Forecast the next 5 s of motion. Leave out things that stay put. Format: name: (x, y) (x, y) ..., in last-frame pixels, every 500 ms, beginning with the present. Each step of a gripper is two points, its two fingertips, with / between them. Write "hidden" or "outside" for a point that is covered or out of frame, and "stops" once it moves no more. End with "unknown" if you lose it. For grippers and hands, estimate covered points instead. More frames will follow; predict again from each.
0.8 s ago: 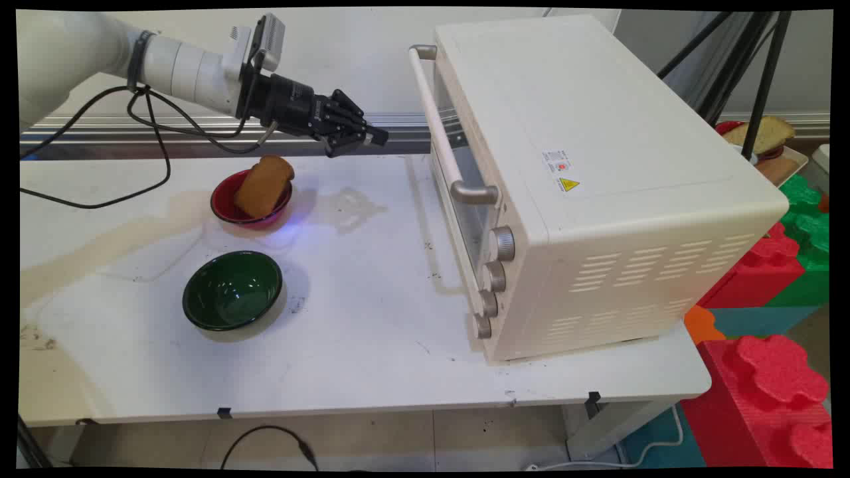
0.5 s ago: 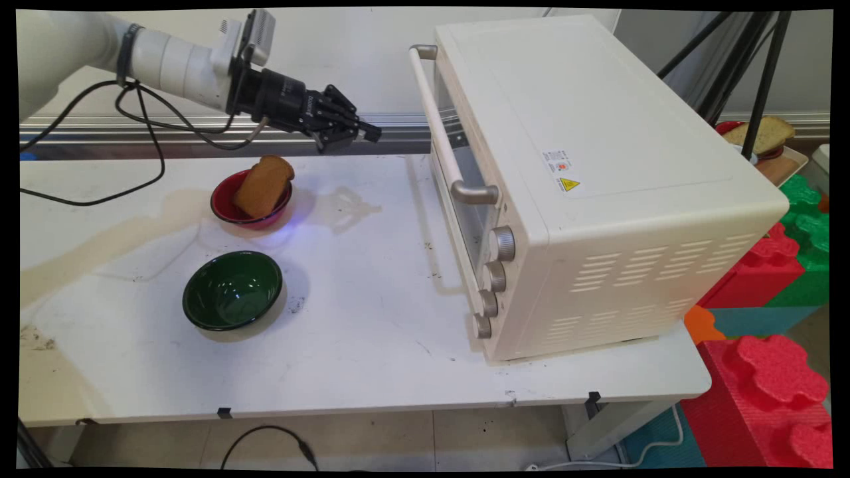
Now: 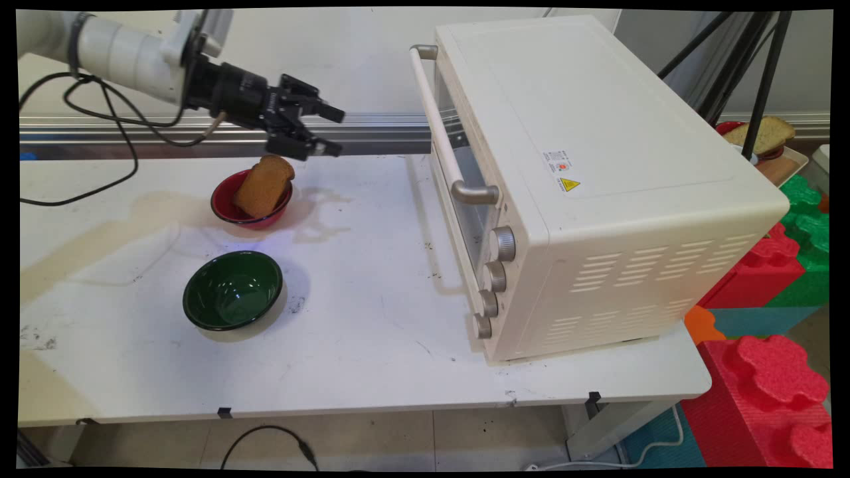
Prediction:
glass oven door with handle: (457, 169) (457, 169) (457, 169) (457, 169) (457, 169) (457, 169) (457, 169) (455, 169) (450, 169) (444, 170) (432, 173)
black robot gripper: (343, 116)/(340, 151) (315, 114)/(309, 153) (313, 96)/(307, 136) (335, 70)/(332, 108) (369, 48)/(369, 84) (396, 58)/(394, 85) (423, 69)/(420, 86) (440, 79)/(436, 90) (437, 90)/(433, 100) (434, 100)/(430, 110) (419, 111)/(415, 121)

